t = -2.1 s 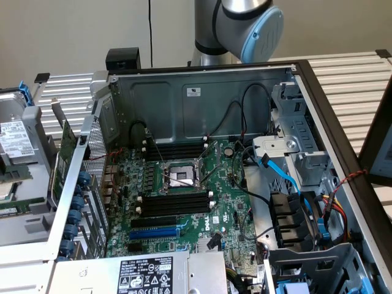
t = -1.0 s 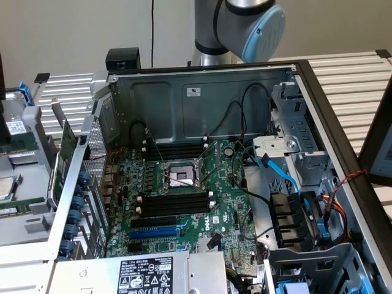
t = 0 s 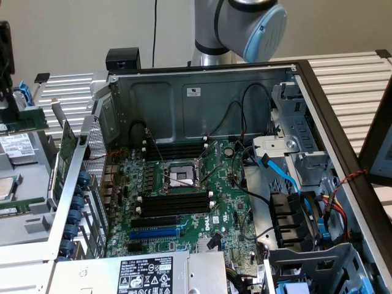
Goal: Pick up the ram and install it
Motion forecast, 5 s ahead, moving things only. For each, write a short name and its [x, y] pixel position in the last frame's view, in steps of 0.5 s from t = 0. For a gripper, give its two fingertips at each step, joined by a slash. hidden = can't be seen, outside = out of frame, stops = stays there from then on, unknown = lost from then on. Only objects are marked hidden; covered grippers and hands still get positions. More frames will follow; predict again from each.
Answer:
green RAM stick: [4, 124] [10, 119] [15, 115] [24, 111] [35, 108] [50, 106] [65, 104] [80, 103] [96, 101] [111, 100] [126, 99]
black robot gripper: [10, 123]/[12, 119] [19, 118]/[20, 115] [27, 114]/[28, 111] [37, 110]/[38, 107] [48, 106]/[49, 103] [62, 104]/[63, 100] [78, 102]/[79, 99] [92, 100]/[94, 97] [108, 99]/[109, 96] [124, 98]/[124, 95] [139, 96]/[140, 93]

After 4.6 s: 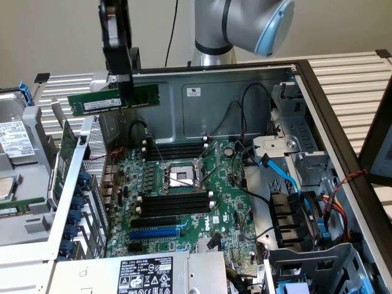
green RAM stick: [115, 100] [129, 99] [142, 97] [153, 96] [154, 95] [157, 94] [160, 91] [162, 92] stops
black robot gripper: [127, 97]/[127, 94] [142, 96]/[143, 93] [155, 95]/[156, 92] [166, 94]/[167, 91] [167, 93]/[168, 90] [170, 91]/[170, 88] [173, 89]/[173, 86] stops

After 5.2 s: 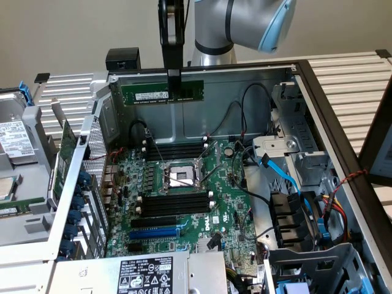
green RAM stick: [163, 92] [163, 92] [164, 93] [164, 94] [164, 97] [164, 99] [164, 100] [164, 103] [164, 106] [165, 111] [166, 120]
black robot gripper: [175, 91]/[175, 88] [175, 91]/[175, 88] [175, 91]/[175, 88] [175, 92]/[175, 89] [176, 95]/[176, 92] [176, 98]/[176, 94] [176, 99]/[176, 96] [176, 101]/[176, 98] [176, 105]/[176, 102] [176, 110]/[176, 107] [177, 119]/[177, 115]

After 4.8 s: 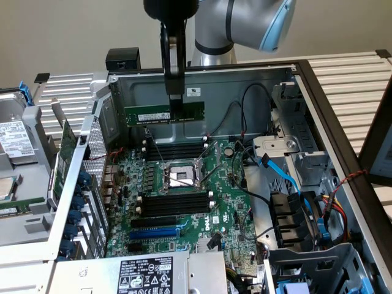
green RAM stick: [165, 114] [167, 128] [169, 138] [169, 143] [170, 147] [170, 150] [171, 152] [172, 155] [172, 159] [172, 163] [173, 166]
black robot gripper: [176, 113]/[176, 110] [178, 127]/[178, 124] [180, 138]/[180, 135] [180, 142]/[180, 139] [180, 146]/[180, 143] [181, 149]/[181, 146] [182, 152]/[182, 149] [182, 155]/[182, 152] [182, 159]/[182, 156] [183, 162]/[183, 159] [183, 166]/[183, 163]

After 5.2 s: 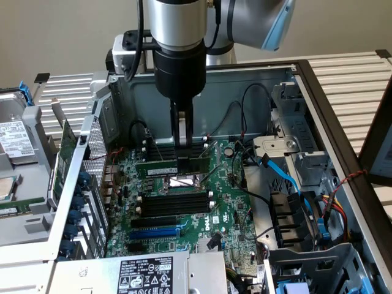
green RAM stick: [173, 168] [173, 171] [173, 173] [173, 175] [173, 176] [174, 176] [175, 177] [175, 180] [175, 183] [175, 186] [175, 187]
black robot gripper: [183, 168]/[183, 165] [184, 171]/[184, 168] [184, 173]/[184, 170] [183, 175]/[183, 172] [184, 176]/[184, 173] [184, 176]/[184, 173] [185, 177]/[185, 174] [185, 180]/[185, 177] [186, 183]/[186, 180] [186, 186]/[186, 183] [186, 187]/[186, 184]

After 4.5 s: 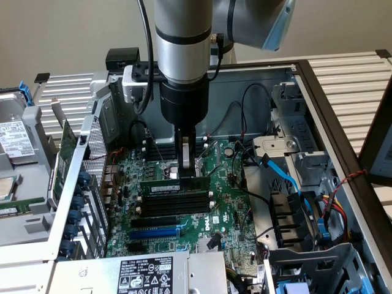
green RAM stick: [175, 186] [175, 187] [175, 188] [175, 189] [175, 190] [175, 192] [175, 193] [174, 194] stops
black robot gripper: [186, 186]/[186, 183] [186, 187]/[186, 184] [186, 188]/[186, 185] [186, 189]/[186, 186] [186, 190]/[186, 187] [186, 192]/[186, 189] [186, 193]/[186, 190] [185, 194]/[185, 191] stops

